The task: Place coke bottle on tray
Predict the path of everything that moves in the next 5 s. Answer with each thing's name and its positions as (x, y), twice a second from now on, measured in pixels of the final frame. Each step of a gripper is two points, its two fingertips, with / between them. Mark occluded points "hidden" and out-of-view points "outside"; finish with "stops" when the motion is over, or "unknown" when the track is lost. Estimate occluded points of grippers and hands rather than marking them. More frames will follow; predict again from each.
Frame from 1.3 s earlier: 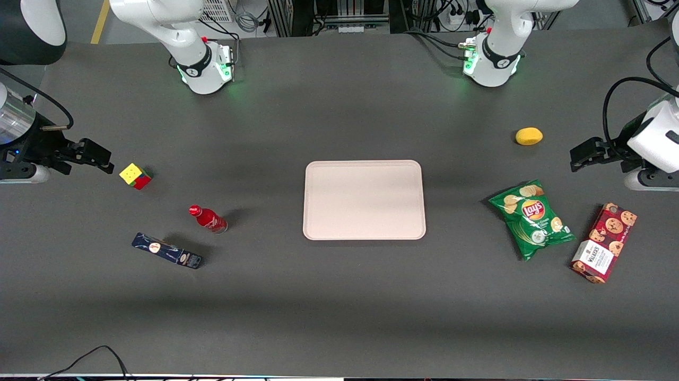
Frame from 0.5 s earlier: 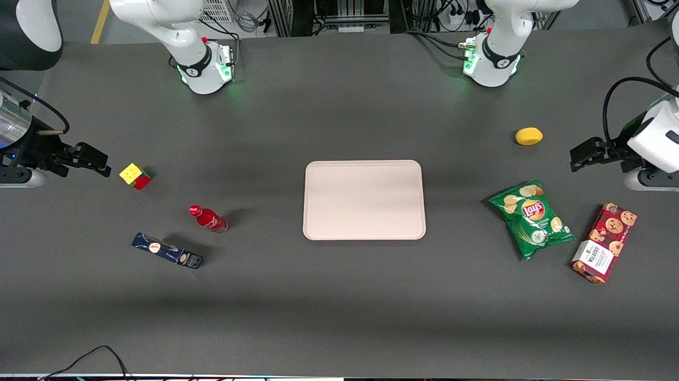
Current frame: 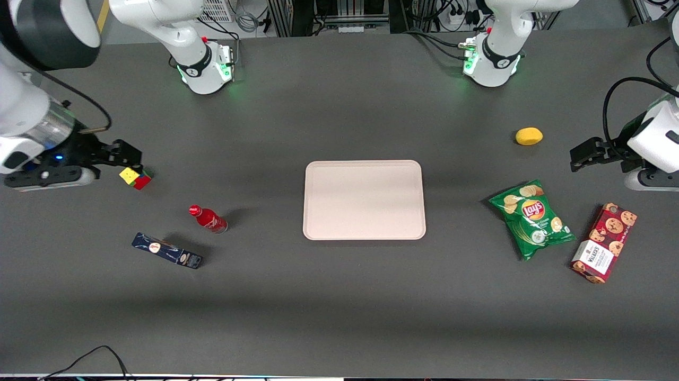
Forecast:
gripper: (101, 175)/(140, 171) (132, 178)/(170, 171) (149, 197)/(185, 191) (167, 209)/(200, 203) (177, 213)/(208, 208) (182, 217)/(213, 211) (185, 218)/(215, 212) (188, 218)/(218, 212) (189, 218)/(217, 212) (199, 218)/(214, 214) (181, 212)/(199, 208)

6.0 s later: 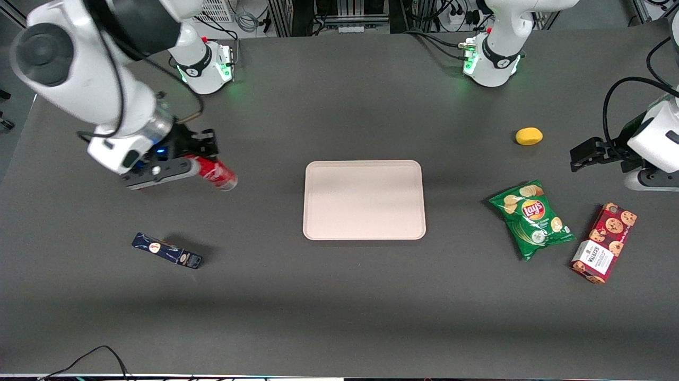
red coke bottle: (214, 171) (281, 161) (307, 179) (313, 191) stops
gripper: (197, 163)/(217, 158) (271, 147)/(291, 145) (296, 174)/(313, 173) (305, 185)/(321, 185) (306, 191)/(322, 191) (306, 192)/(322, 192) (301, 192)/(327, 192) (299, 192)/(329, 192) (296, 193)/(329, 192) (215, 168)/(257, 161) (129, 168)/(174, 164)

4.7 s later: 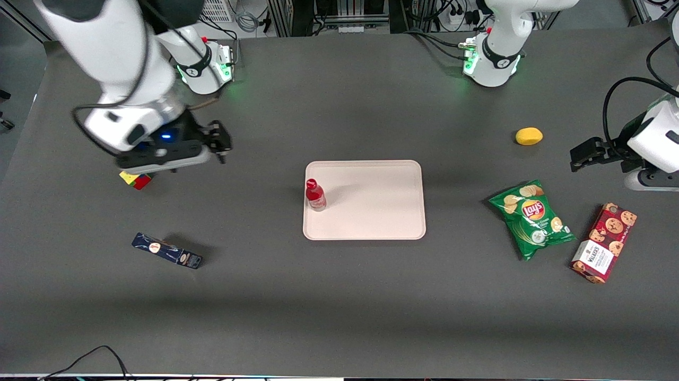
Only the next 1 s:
gripper: (178, 168)/(222, 160) (119, 171)/(162, 167) (99, 179)/(139, 179)

